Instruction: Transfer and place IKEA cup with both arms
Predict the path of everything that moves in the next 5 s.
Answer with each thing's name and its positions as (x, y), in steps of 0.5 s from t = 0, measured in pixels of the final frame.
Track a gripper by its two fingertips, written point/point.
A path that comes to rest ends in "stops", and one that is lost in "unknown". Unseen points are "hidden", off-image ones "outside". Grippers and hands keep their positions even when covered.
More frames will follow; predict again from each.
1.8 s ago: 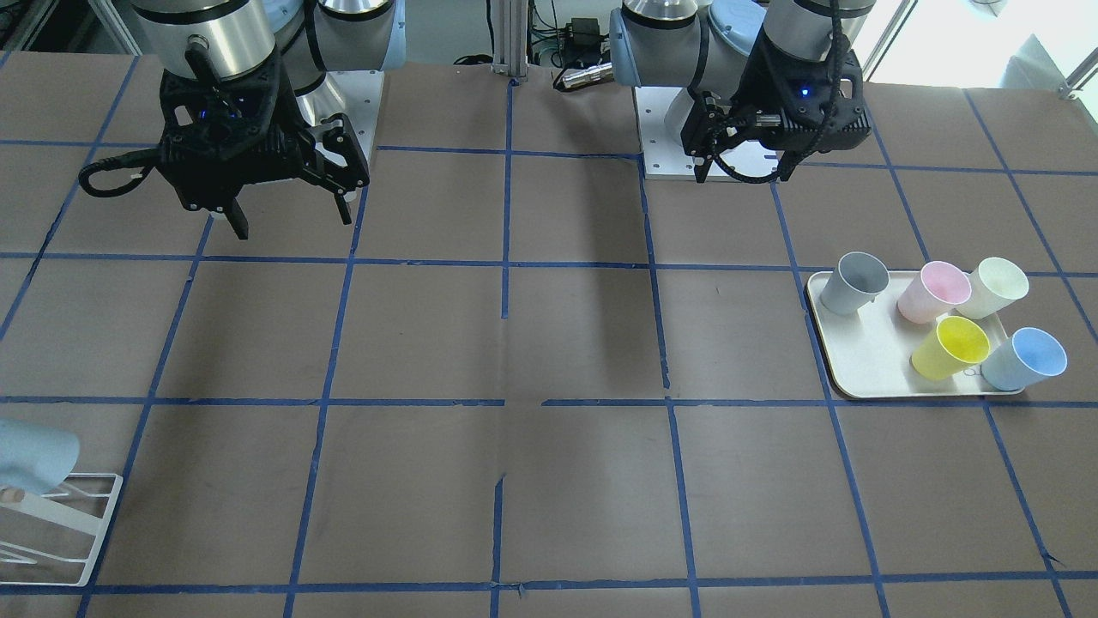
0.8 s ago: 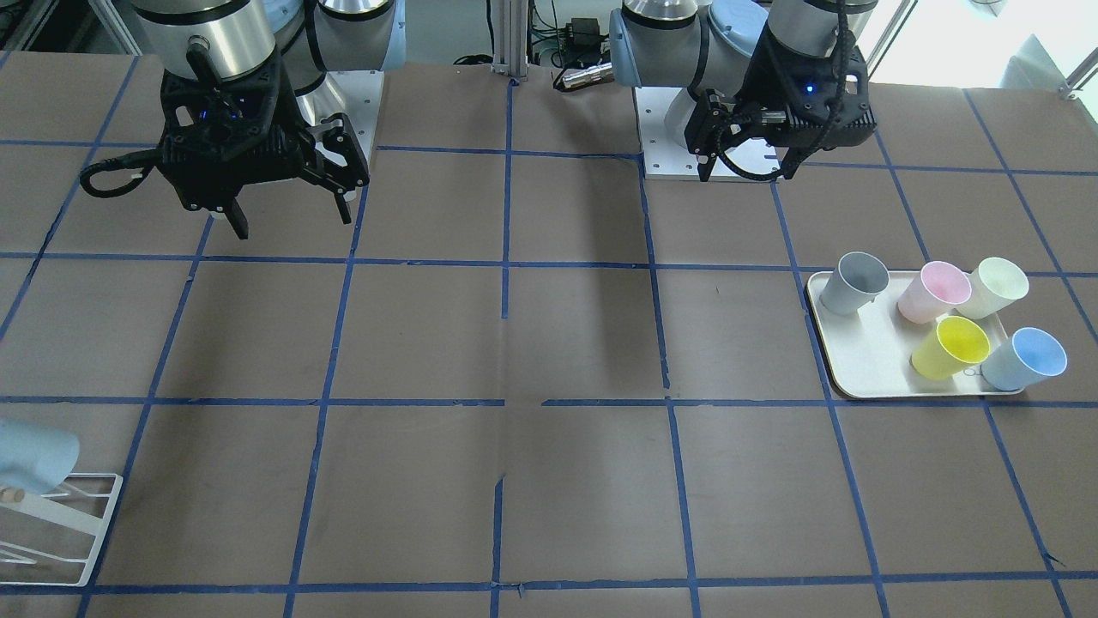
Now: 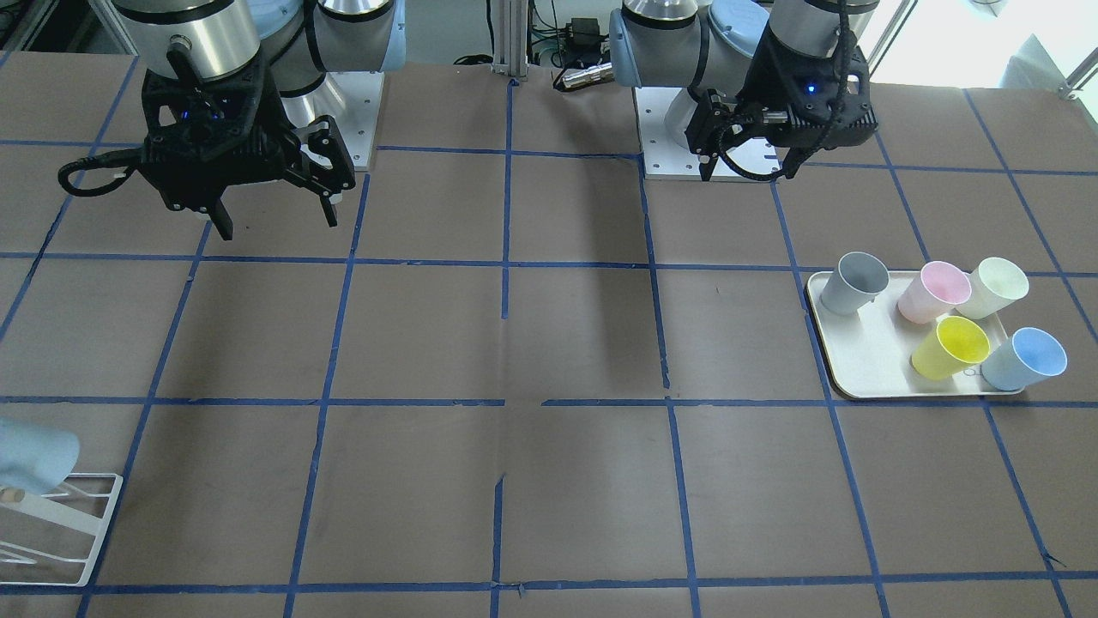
light blue cup: (29, 455) (29, 455) (29, 455) (29, 455) (29, 455) (29, 455) (29, 455) (31, 456) (32, 456) (22, 429) (23, 373)
robot's right gripper: (328, 222)/(233, 234) (288, 228)/(189, 237) (217, 238)/(114, 246) (37, 283)/outside (21, 356)/outside (11, 393)/outside (24, 410)/outside (37, 415)/outside (36, 421)/outside (17, 414)/outside outside

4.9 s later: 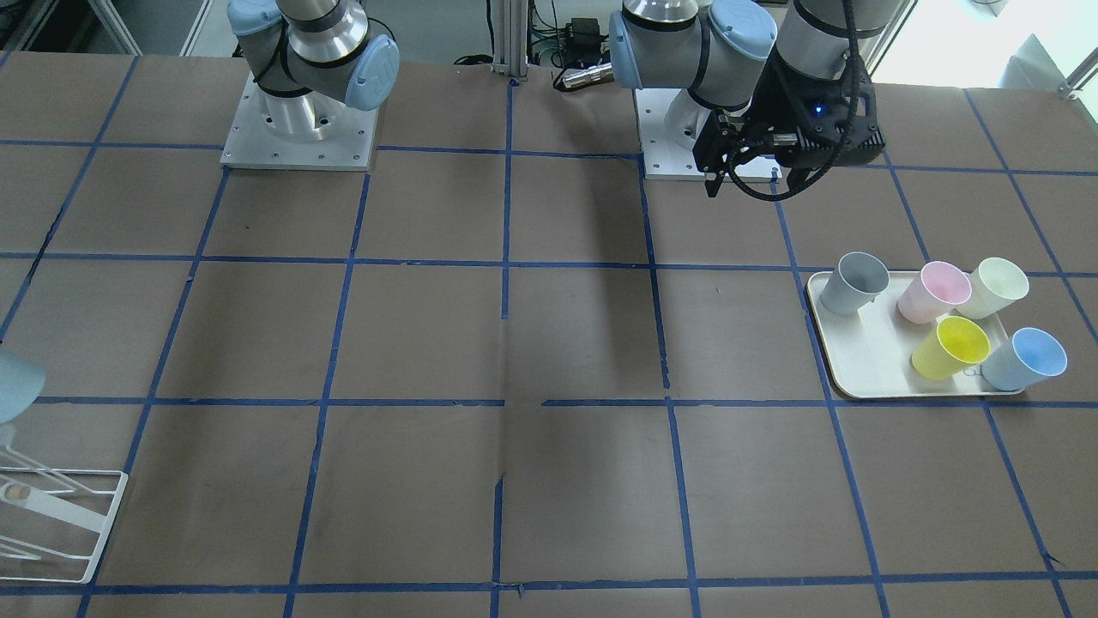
light blue cup: (3, 381) (72, 354) (141, 327) (198, 302) (242, 277) (287, 252) (369, 227) (449, 203) (492, 190) (510, 187) (515, 189)
robot's left gripper: (786, 189)/(713, 192) (769, 200)/(697, 197) (695, 199)/(633, 176) (657, 198)/(617, 158) (610, 211)/(594, 161) (588, 229)/(588, 175) (541, 218)/(539, 159) (520, 207)/(524, 146) (509, 199)/(510, 134) (493, 178)/(491, 130) (492, 159)/(491, 146)
robot's right gripper: outside (29, 284)/outside (137, 284)/(90, 328) (210, 273)/(177, 311) (256, 247)/(239, 281) (303, 215)/(301, 245) (384, 194)/(382, 227) (438, 182)/(434, 217) (486, 167)/(479, 205) (496, 159)/(487, 202) (486, 153)/(475, 209)

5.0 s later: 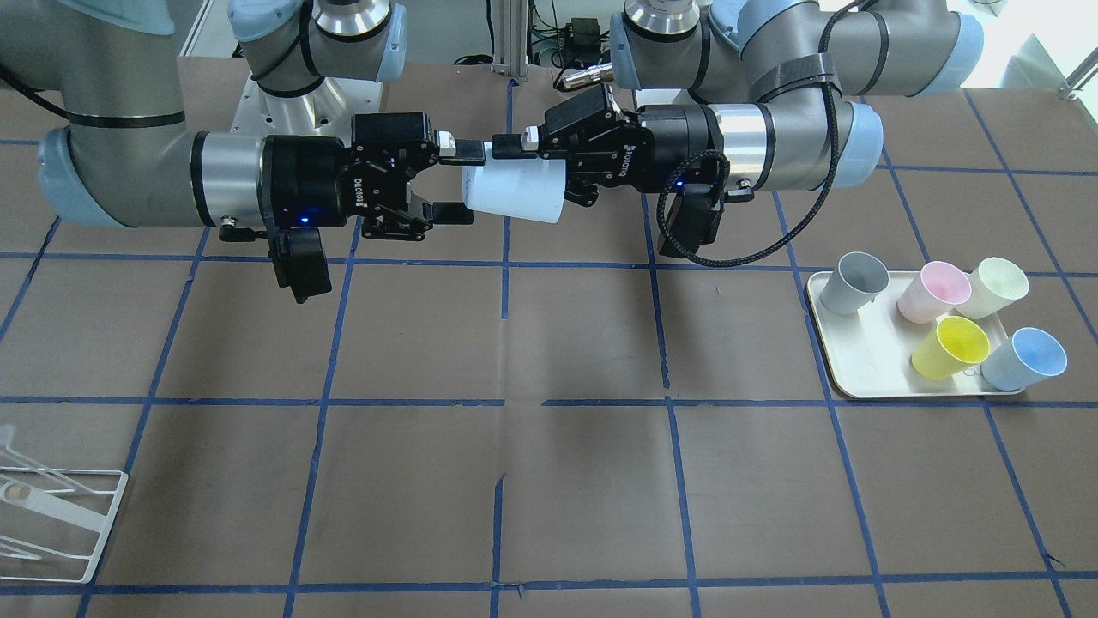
light blue cup: (515, 189) (568, 218) (622, 248) (711, 273) (831, 290) (911, 285) (921, 317) (924, 342) (912, 350) (895, 350) (886, 350)
robot's left gripper: (491, 159)/(491, 146) (515, 168)/(515, 166) (580, 226)/(580, 225) (672, 283)/(670, 282) (805, 288)/(803, 288) (883, 280)/(881, 280) (897, 313)/(895, 313) (894, 338)/(892, 338) (883, 351)/(881, 351) (868, 353)/(866, 353) (869, 347)/(856, 347)
robot's right gripper: (486, 153)/(476, 208) (454, 167)/(442, 222) (418, 157)/(390, 212) (358, 192)/(305, 235) (287, 230)/(204, 253) (303, 249)/(209, 253) (335, 268)/(242, 270) (324, 236)/(231, 238) (323, 227)/(231, 229) (317, 240)/(225, 235) (317, 241)/(225, 236)

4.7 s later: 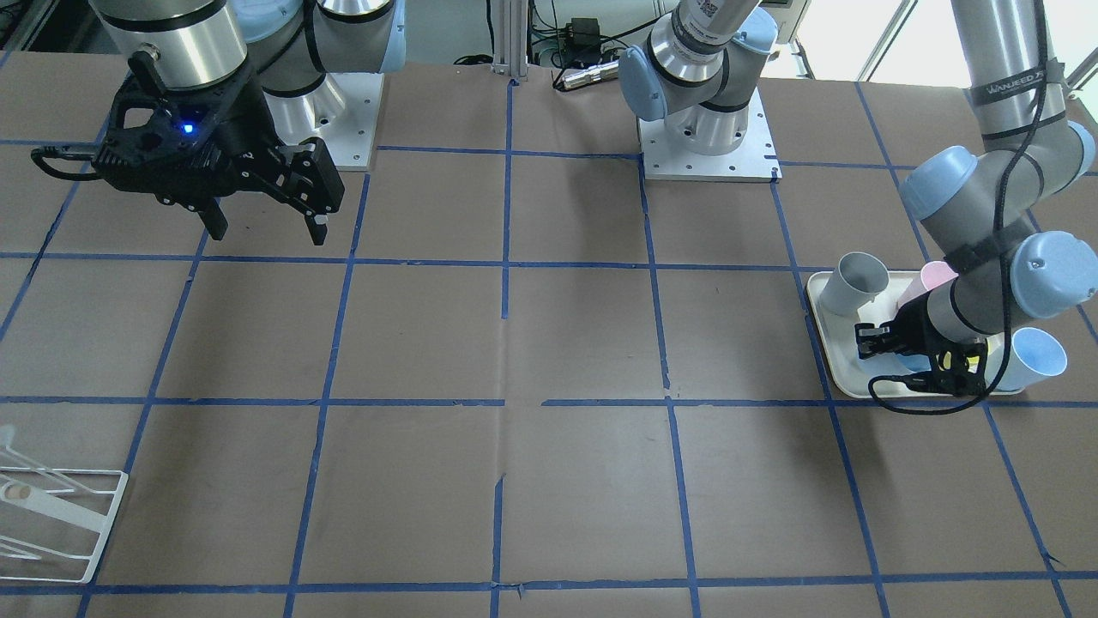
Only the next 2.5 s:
robot's left gripper: (864, 352)/(862, 351) (876, 341)/(849, 339) (929, 308)/(867, 304) (903, 249)/(826, 245) (837, 200)/(758, 191) (778, 184)/(702, 178)

